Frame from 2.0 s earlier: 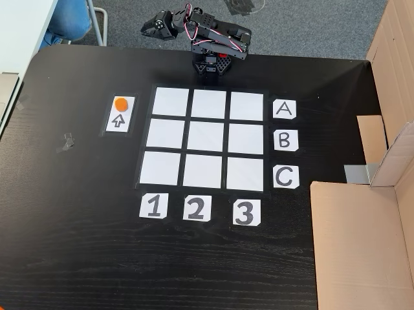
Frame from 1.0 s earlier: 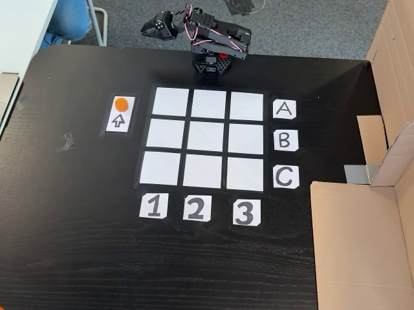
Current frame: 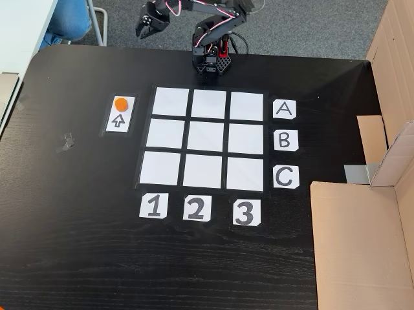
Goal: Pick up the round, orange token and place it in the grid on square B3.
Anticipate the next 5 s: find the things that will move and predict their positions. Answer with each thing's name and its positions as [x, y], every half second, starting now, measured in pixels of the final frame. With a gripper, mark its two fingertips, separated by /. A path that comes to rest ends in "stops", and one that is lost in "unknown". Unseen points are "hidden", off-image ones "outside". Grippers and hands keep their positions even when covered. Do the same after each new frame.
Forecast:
round orange token: [121, 104] [121, 104] [121, 104] [121, 104] [121, 104] [121, 104] [121, 104] [121, 104] [123, 103] [121, 102] [118, 93]
gripper: [139, 38]/[139, 38] [139, 46]/[124, 46] [134, 53]/[107, 58] [129, 64]/[103, 75] [125, 72]/[100, 87] [129, 87]/[108, 106] [130, 94]/[110, 115] [128, 98]/[107, 118] [128, 101]/[120, 110] [127, 102]/[122, 106] [120, 92]/[115, 96]

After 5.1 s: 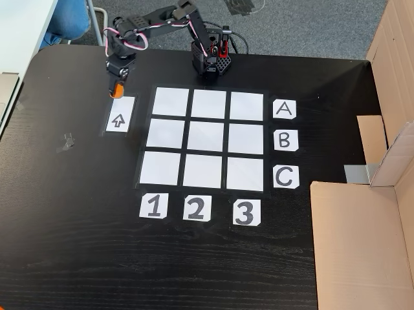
round orange token: [117, 91] [170, 93] [208, 98] [226, 109] [240, 119] [241, 129] [242, 132] stops
gripper: [122, 91]/[118, 95] [167, 95]/[167, 99] [224, 95]/[228, 98] [236, 105]/[240, 109] [239, 117]/[243, 122] [239, 125]/[243, 131] [242, 129]/[246, 134] [241, 128]/[250, 140] [241, 118]/[257, 134] [199, 97]/[201, 101] [143, 54]/[141, 52]

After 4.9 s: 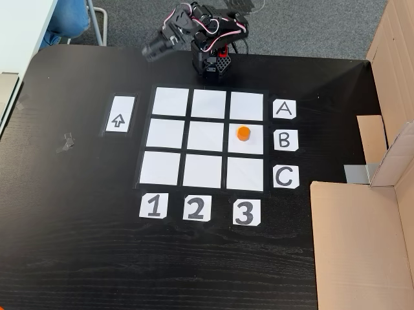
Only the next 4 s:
gripper: [147, 63]/[143, 60] [143, 40]/[143, 40] [144, 37]/[143, 37] stops

